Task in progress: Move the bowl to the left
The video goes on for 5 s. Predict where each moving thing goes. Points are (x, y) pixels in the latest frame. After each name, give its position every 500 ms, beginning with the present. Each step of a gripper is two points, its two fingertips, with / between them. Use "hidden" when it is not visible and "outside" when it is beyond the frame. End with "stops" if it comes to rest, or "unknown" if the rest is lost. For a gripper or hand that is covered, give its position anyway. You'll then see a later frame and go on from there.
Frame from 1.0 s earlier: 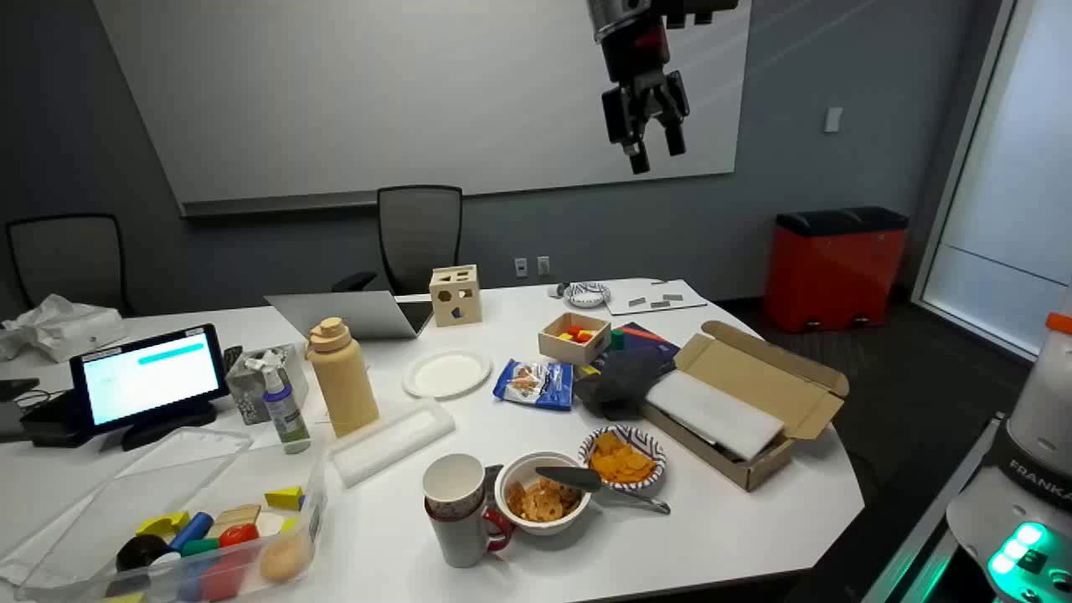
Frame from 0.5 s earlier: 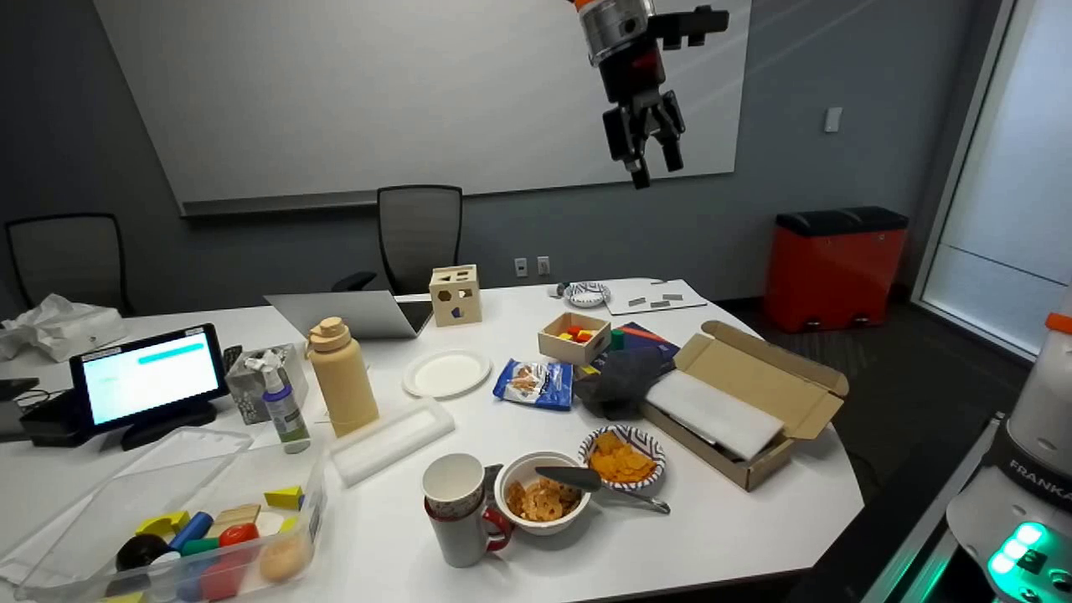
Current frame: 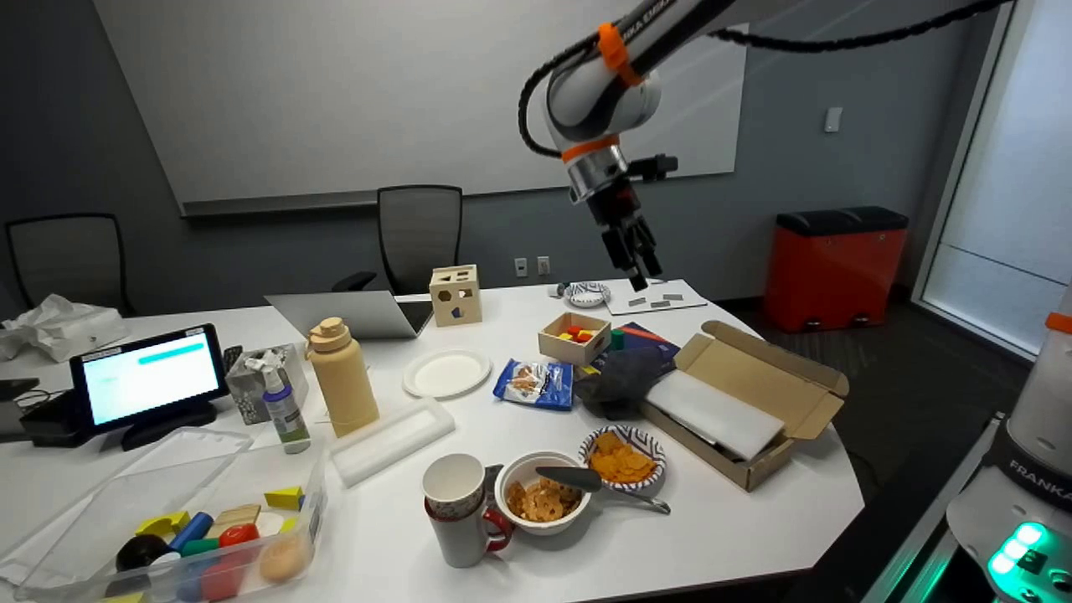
gripper: (657, 277)/(644, 290) (645, 354)/(634, 370) (638, 392)/(629, 411) (655, 432)/(648, 455) (659, 425)/(651, 448) (662, 441)/(658, 454) (658, 437)/(651, 454) (652, 432)/(642, 456) (649, 440)/(639, 465) (645, 446)/(641, 456) (635, 447)/(634, 448)

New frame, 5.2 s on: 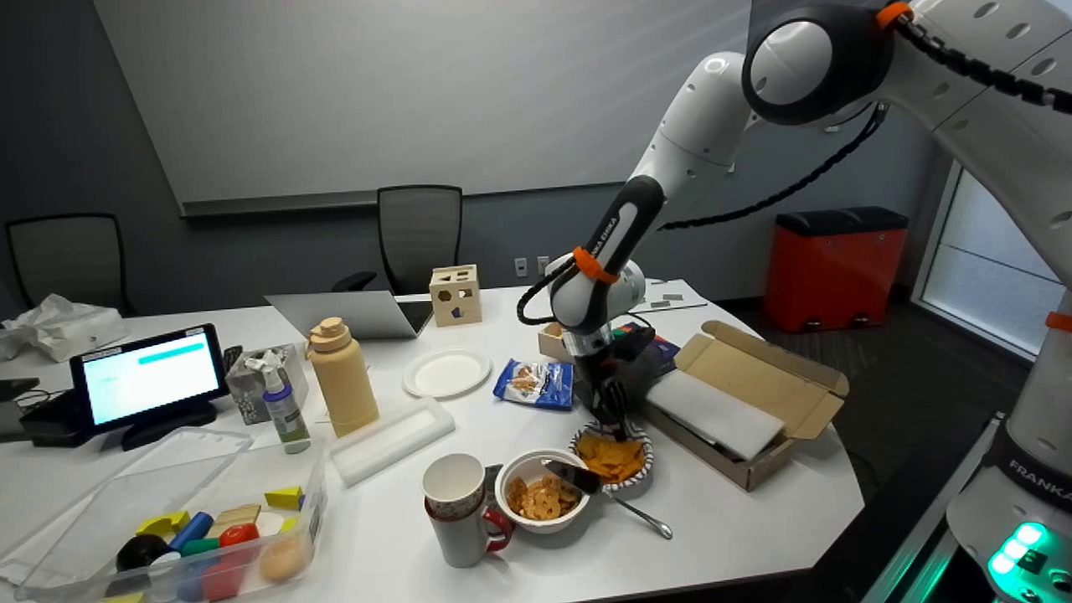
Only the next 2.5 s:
patterned paper bowl of orange chips: (611, 456) (596, 438) (566, 432) (535, 432) (515, 435) (507, 437)
gripper: (625, 437)/(624, 439) (612, 420)/(611, 422) (586, 416)/(585, 418) (561, 420)/(559, 421) (543, 424)/(540, 425) (545, 423)/(527, 428)

